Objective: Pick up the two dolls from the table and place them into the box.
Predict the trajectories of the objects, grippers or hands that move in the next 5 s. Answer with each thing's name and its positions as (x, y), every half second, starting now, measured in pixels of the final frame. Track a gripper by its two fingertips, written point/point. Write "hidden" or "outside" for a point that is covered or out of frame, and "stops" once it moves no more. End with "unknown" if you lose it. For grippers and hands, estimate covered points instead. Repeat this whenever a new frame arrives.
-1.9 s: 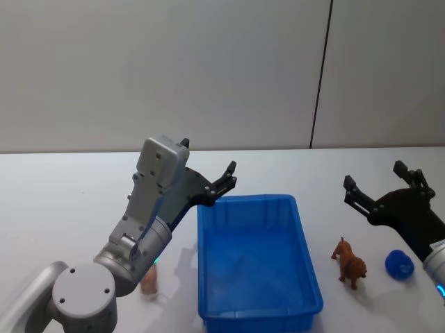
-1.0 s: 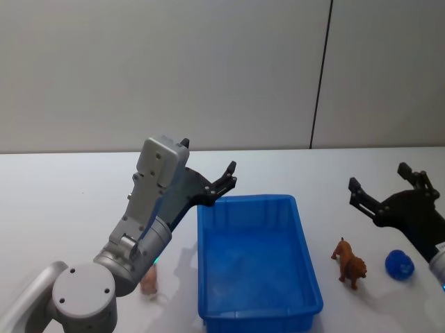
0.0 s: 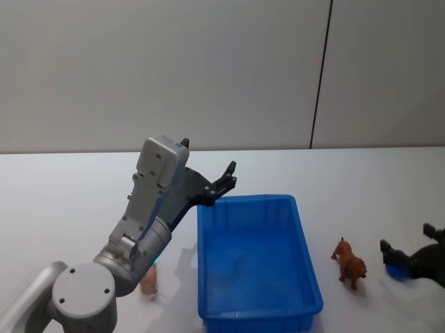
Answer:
round blue toy: (399, 265) (399, 265) (398, 265) (396, 254) (365, 242) (328, 230) (290, 219) (278, 225) (268, 230) stops
right gripper: (384, 242)/(427, 226) (382, 263)/(422, 248) (383, 270)/(413, 258) (385, 261)/(409, 253) (356, 250)/(379, 241) (318, 238)/(342, 228) (281, 227)/(306, 214) (276, 232)/(305, 209) (280, 236)/(312, 206) (317, 243)/(351, 218) (336, 267)/(371, 244)

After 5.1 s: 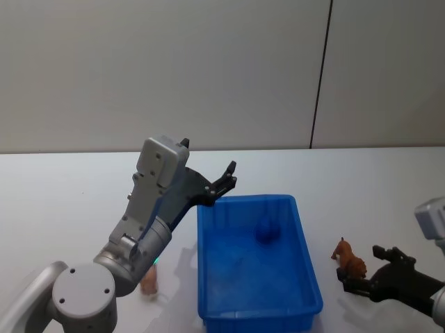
brown toy lion: (350, 263) (350, 263) (347, 255) (327, 222) (287, 200) (261, 288) (261, 294) stops
left gripper: (186, 140)/(234, 163) (186, 140)/(234, 163) (186, 140)/(234, 163) (186, 140)/(234, 163) (186, 140)/(234, 163) (186, 140)/(234, 163) (186, 140)/(234, 163) (186, 141)/(233, 164) (168, 166)/(214, 186) (150, 200)/(194, 218) (132, 235)/(175, 251)
right gripper: (339, 272)/(375, 250) (343, 276)/(371, 260) (351, 267)/(367, 255) (331, 236)/(348, 223) (293, 215)/(310, 200) (258, 233)/(282, 208) (271, 235)/(304, 202) (307, 237)/(340, 208) (322, 238)/(357, 211) (326, 239)/(361, 212) (328, 239)/(363, 212)

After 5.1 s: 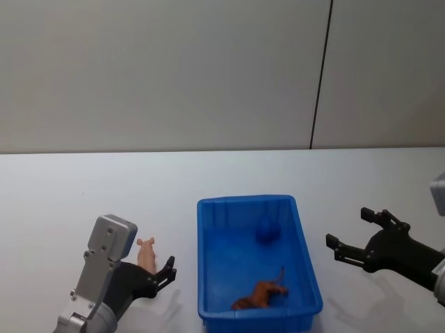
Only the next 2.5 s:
pink toy pig: (147, 266) (148, 265) (148, 264) (166, 260) (197, 254) (227, 249)
left gripper: (128, 242)/(172, 257) (132, 251)/(167, 263) (135, 259)/(162, 268) (151, 245)/(176, 255) (175, 216)/(203, 229) (198, 186)/(229, 204)

